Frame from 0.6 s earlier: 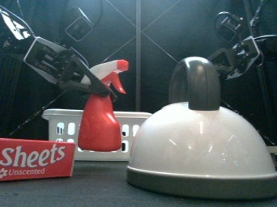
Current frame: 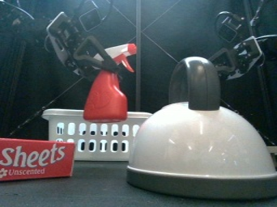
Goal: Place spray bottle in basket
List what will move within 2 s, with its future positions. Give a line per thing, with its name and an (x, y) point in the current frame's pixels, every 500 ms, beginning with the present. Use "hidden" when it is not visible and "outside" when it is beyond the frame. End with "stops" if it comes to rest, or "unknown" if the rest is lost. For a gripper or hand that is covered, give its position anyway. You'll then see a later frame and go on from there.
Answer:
red spray bottle: (108, 87) (118, 72) (119, 96) (122, 122) (124, 127)
robot's left gripper: (106, 64) (112, 51) (115, 77) (120, 104) (122, 109)
robot's right gripper: (203, 69) (205, 71) (205, 72) stops

